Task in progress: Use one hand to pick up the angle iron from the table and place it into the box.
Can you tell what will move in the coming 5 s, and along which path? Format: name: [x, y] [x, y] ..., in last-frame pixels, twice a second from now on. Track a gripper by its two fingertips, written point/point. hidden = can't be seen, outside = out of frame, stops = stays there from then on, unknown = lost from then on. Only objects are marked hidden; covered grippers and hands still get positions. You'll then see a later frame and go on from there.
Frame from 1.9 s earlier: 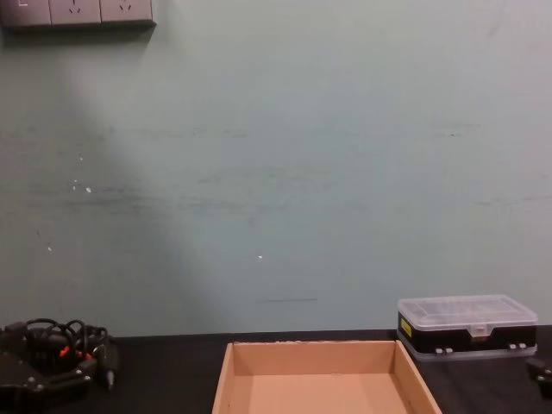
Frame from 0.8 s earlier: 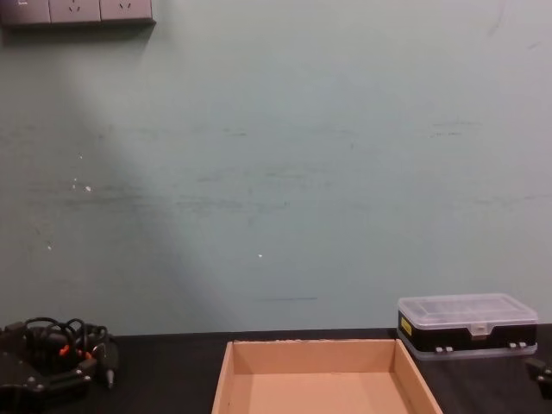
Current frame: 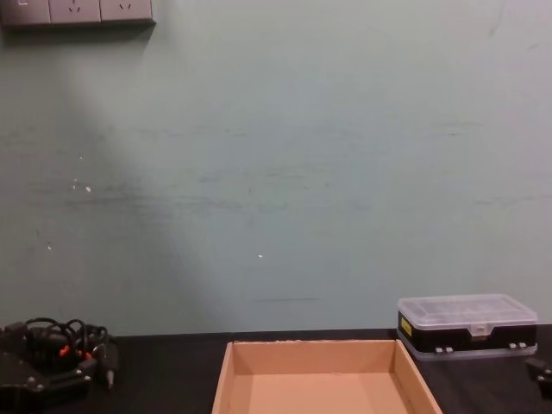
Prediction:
robot's right gripper: [534, 369]/outside [546, 381]/outside outside outside outside outside outside outside outside outside outside

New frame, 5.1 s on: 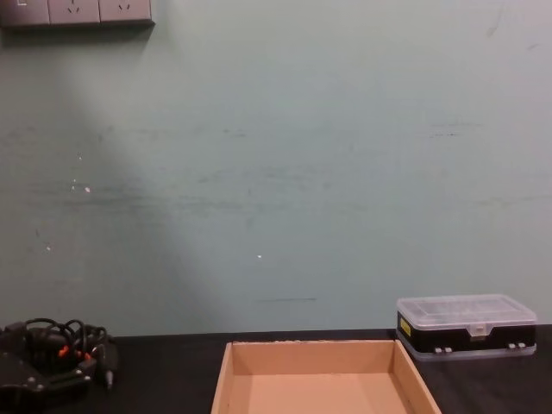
silver angle bracket: hidden [520, 401] [437, 316] [369, 316] [348, 348] [340, 378] [339, 386] stops
robot's right gripper: outside [529, 380]/[535, 376] [439, 271]/[446, 268] [365, 297]/[371, 294] [340, 332]/[346, 327] [337, 354]/[343, 350] [327, 360]/[348, 345] [322, 350]/[365, 322] [343, 327]/[389, 283] outside outside

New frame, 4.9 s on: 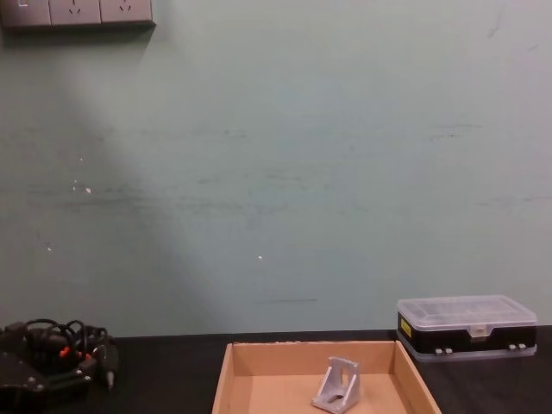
robot's right gripper: outside outside outside outside outside outside outside outside outside outside [328, 357]/[349, 338]

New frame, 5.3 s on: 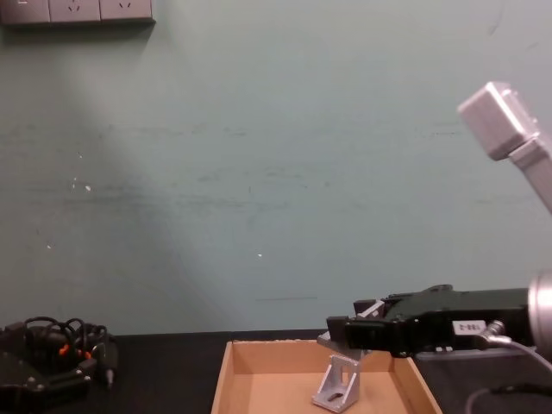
silver angle bracket: [354, 332] [362, 352] [369, 371] [370, 387] [371, 403] [374, 408] [376, 411] stops
robot's right gripper: [335, 329]/[357, 314] [345, 347]/[367, 334] [349, 371]/[372, 358] [350, 388]/[372, 374] [350, 400]/[372, 385] [344, 403]/[377, 382] [336, 408]/[385, 376] [313, 346]/[363, 317] [250, 411]/[299, 352] outside outside

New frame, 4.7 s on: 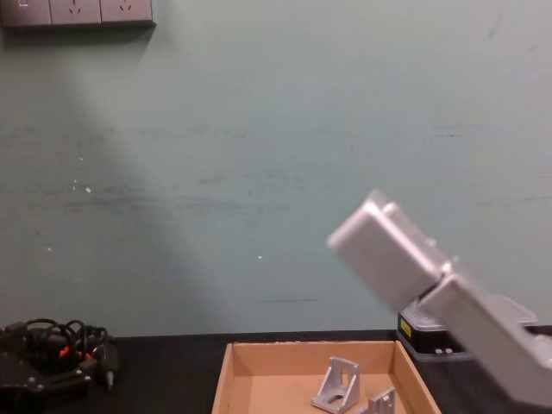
silver angle bracket: hidden hidden hidden hidden hidden hidden hidden [219, 372] [245, 339] [272, 335] [284, 363]
robot's right gripper: outside outside outside outside outside outside outside outside [234, 322]/[241, 318] [264, 328]/[271, 325] [272, 364]/[279, 361]

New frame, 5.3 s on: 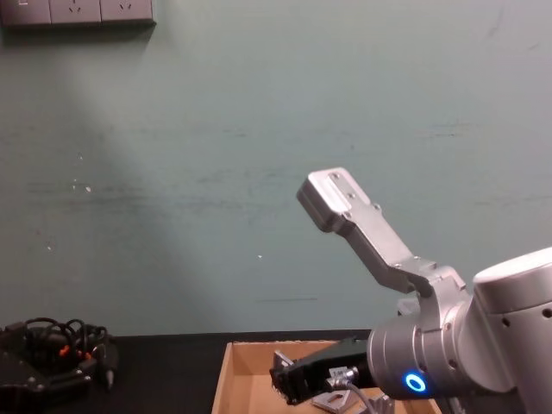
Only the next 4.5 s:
silver angle bracket: [288, 378] [288, 391] [287, 405] [287, 411] stops
robot's right gripper: [276, 377]/[283, 374] [276, 397]/[282, 393] [266, 400]/[287, 388] [250, 405]/[299, 377] [257, 311]/[318, 289] [353, 307]/[412, 289] [376, 333]/[435, 312] stops

